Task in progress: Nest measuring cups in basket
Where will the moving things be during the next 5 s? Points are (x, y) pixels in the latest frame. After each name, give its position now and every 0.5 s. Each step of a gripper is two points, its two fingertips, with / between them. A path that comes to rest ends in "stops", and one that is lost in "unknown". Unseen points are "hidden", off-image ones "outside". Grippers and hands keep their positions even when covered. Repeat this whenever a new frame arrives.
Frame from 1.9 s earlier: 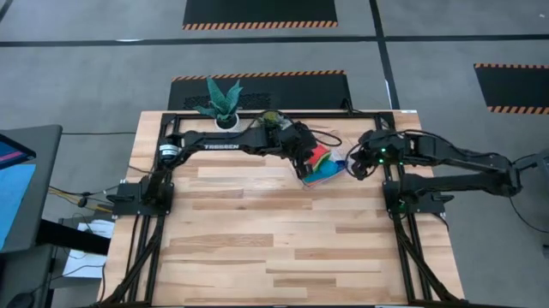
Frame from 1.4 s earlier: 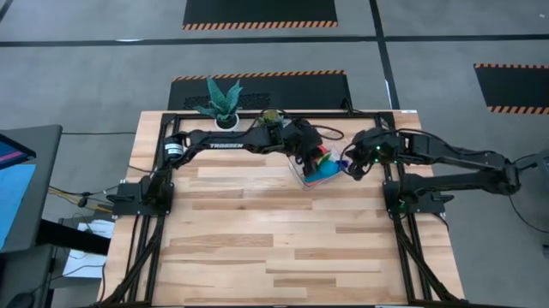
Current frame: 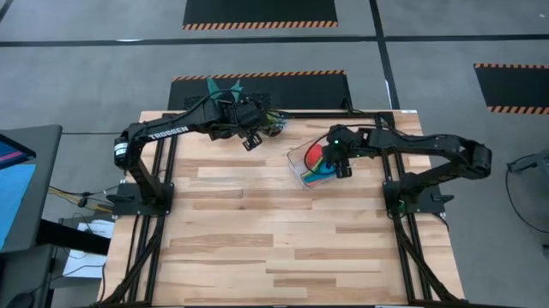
red measuring cup: (315, 157) (313, 158) (308, 159) (310, 166) (311, 170) stops
light blue measuring cup: (323, 172) (320, 172) (319, 171) (330, 165) (337, 163) (336, 164) stops
orange measuring cup: (326, 177) (325, 177) hidden hidden (340, 169) stops
dark blue measuring cup: hidden hidden (336, 160) hidden hidden hidden (332, 174) stops
robot's right gripper: (328, 160)/(327, 148) (323, 158)/(321, 146) (320, 159)/(319, 151) (320, 153)/(320, 152) (324, 158)/(324, 156) (321, 160)/(320, 155) (324, 153)/(324, 145) (346, 159)/(345, 152) (344, 163)/(342, 157) stops

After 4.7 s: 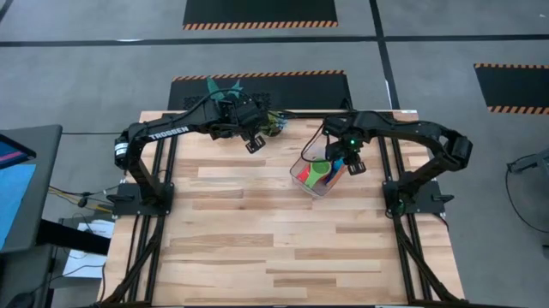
light blue measuring cup: (335, 167) (335, 169) (334, 169) (333, 169) (331, 168) (332, 166) (330, 163) (320, 166) (315, 169) stops
orange measuring cup: (341, 169) (341, 170) (341, 171) (340, 172) (340, 172) (341, 170) (340, 165) (329, 175) (323, 173) stops
robot's right gripper: (346, 163)/(343, 156) (348, 166)/(345, 159) (344, 165)/(341, 158) (342, 164)/(341, 160) (342, 162)/(342, 162) (347, 159)/(347, 159) (346, 153)/(346, 153) (331, 161)/(331, 161) (327, 159)/(327, 158) (327, 164)/(326, 162) (323, 161)/(322, 158)

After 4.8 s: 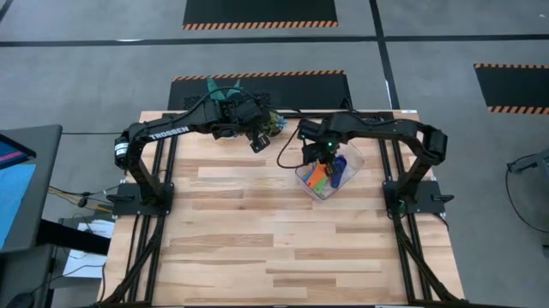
robot's right gripper: (322, 162)/(321, 160) (341, 160)/(340, 157) (343, 160)/(343, 158) (343, 163)/(345, 160) (337, 163)/(345, 158) (337, 168)/(341, 159) (342, 167)/(339, 157) (343, 164)/(337, 155) (342, 164)/(335, 156) (339, 168)/(335, 158) (336, 172)/(338, 163)

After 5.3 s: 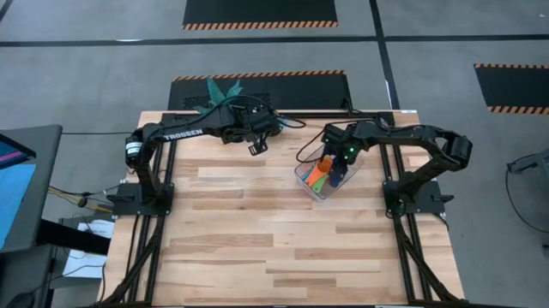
robot's right gripper: (337, 173)/(342, 164) (341, 175)/(346, 166) (339, 175)/(343, 168) (337, 174)/(337, 173) (338, 171)/(340, 169) (334, 173)/(340, 165) (326, 176)/(332, 167) (333, 169)/(333, 158) (337, 168)/(335, 157) (329, 162)/(330, 151) (326, 166)/(335, 161)

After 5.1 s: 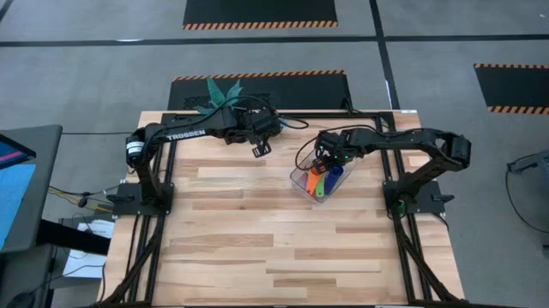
clear plastic basket: (323, 174) (322, 174) (322, 174) (323, 174) (325, 174) (326, 173) (325, 168) (325, 167) (324, 168) (326, 168) (328, 163)
dark blue measuring cup: (334, 176) (334, 176) (334, 176) (334, 176) (336, 178) (335, 178) (328, 172) (327, 171) (326, 170) (330, 167) (331, 155)
robot's right gripper: (325, 166)/(335, 162) (327, 167)/(338, 163) (325, 166)/(334, 161) (323, 169)/(329, 160) (339, 174)/(340, 162) (341, 175)/(341, 164) (328, 167)/(329, 156) (330, 169)/(332, 159) (329, 166)/(329, 163) (333, 162)/(333, 161) (335, 146)/(335, 145)

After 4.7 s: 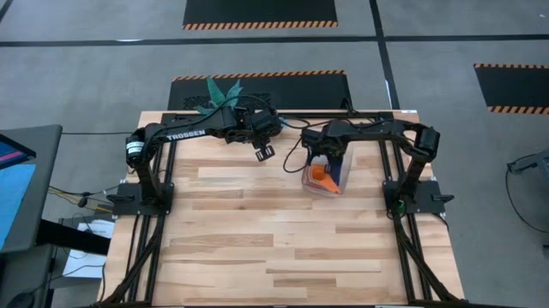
clear plastic basket: (327, 168) (329, 159) (330, 155) (330, 154) (330, 154) (330, 154) (330, 154) (330, 155) (330, 159) (330, 162) (330, 165)
green measuring cup: (322, 177) (323, 169) (323, 166) (323, 165) (323, 165) (323, 165) (323, 165) (324, 166) (324, 170) (325, 173) (325, 175)
orange measuring cup: (323, 176) (325, 169) (326, 166) (326, 165) (326, 165) (326, 165) (326, 165) (327, 166) (328, 170) (328, 173) (329, 175)
dark blue measuring cup: (332, 166) (331, 147) (334, 144) (344, 143) (340, 145) (332, 149) (324, 153) (324, 157) (325, 163) (326, 167) (327, 171)
robot's left gripper: (262, 130)/(265, 136) (262, 130)/(265, 136) (262, 130)/(265, 136) (261, 130)/(264, 136) (245, 136)/(248, 142) (239, 147)/(241, 153) (231, 151)/(234, 157) (220, 159)/(223, 165) stops
robot's right gripper: (338, 156)/(338, 155) (336, 136)/(336, 134) (335, 132)/(335, 132) (347, 134)/(347, 134) (346, 137)/(346, 137) (340, 138)/(340, 138) (327, 141)/(327, 141) (325, 145)/(325, 145) (328, 153)/(328, 153) (327, 156)/(327, 156) (326, 163)/(325, 161)

